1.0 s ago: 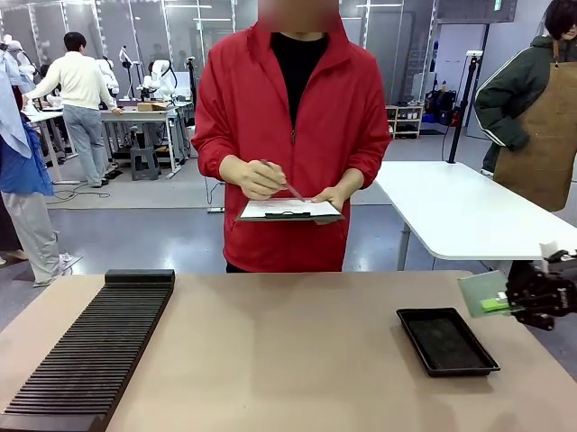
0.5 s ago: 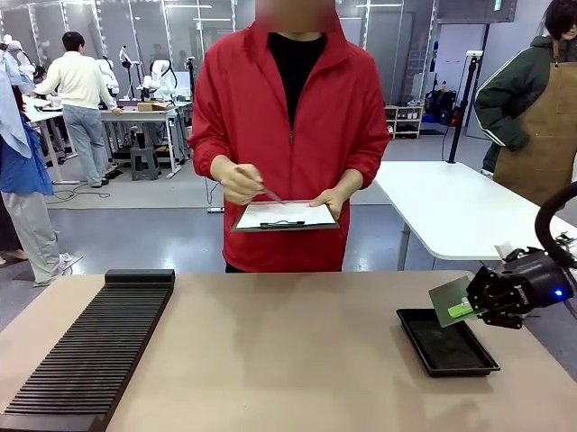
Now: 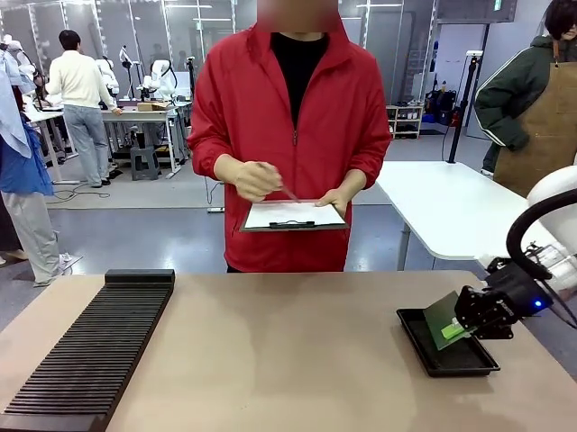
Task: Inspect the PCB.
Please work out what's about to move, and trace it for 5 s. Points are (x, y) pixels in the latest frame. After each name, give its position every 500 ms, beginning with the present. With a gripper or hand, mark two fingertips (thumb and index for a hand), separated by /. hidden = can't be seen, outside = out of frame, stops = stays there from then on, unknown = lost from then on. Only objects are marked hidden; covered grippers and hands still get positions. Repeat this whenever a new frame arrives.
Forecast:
green circuit board: (446, 320) (445, 326) (443, 331) (444, 337) (445, 345) stops
clipboard with white paper: (294, 215) (292, 214) (289, 213) (288, 212) (290, 211) (291, 203) (310, 199) (306, 209) (301, 205) (300, 200) (304, 195)
red pen: (279, 183) (278, 180) (277, 177) (287, 175) (275, 180) (278, 189) (304, 195) (305, 207) (300, 204) (299, 197) (303, 192)
hand on the left: (277, 175)/(282, 186) (276, 171)/(281, 183) (276, 168)/(280, 179) (286, 166)/(290, 178) (281, 177)/(275, 186) (293, 189)/(275, 197) (315, 194)/(302, 198) (272, 193)/(263, 201) (261, 192)/(254, 205) (262, 191)/(256, 207) (267, 189)/(266, 203)
hand on the right: (316, 204)/(325, 220) (314, 204)/(322, 221) (313, 203)/(320, 223) (312, 202)/(317, 223) (314, 202)/(320, 222) (317, 195)/(320, 210) (331, 192)/(331, 204) (326, 198)/(329, 218) (319, 196)/(320, 216) (317, 192)/(316, 212) (323, 188)/(321, 204)
robot's right gripper: (447, 337)/(446, 337) (437, 345)/(437, 344) (445, 350)/(430, 339) (458, 346)/(429, 328) (474, 342)/(436, 326) (474, 341)/(436, 325) (475, 341)/(437, 325) (475, 341)/(437, 325) (477, 334)/(439, 318) (513, 322)/(477, 294) (572, 333)/(562, 286)

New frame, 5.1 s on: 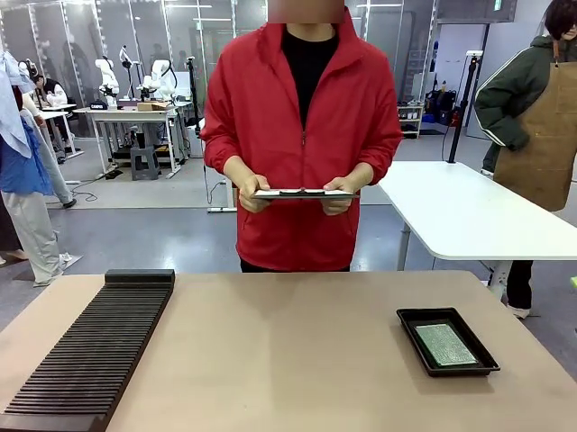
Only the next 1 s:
clipboard with white paper: (304, 193) (298, 186) (269, 191)
red pen: (303, 191) (297, 182) (267, 185)
hand on the left: (268, 188)/(269, 201) (264, 179)/(267, 198) (242, 186)/(244, 205)
hand on the right: (325, 187)/(321, 202) (328, 181)/(314, 198) (300, 185)/(292, 202)
robot's right gripper: outside/(573, 289) (572, 350)/(570, 301) (575, 351)/(574, 302)

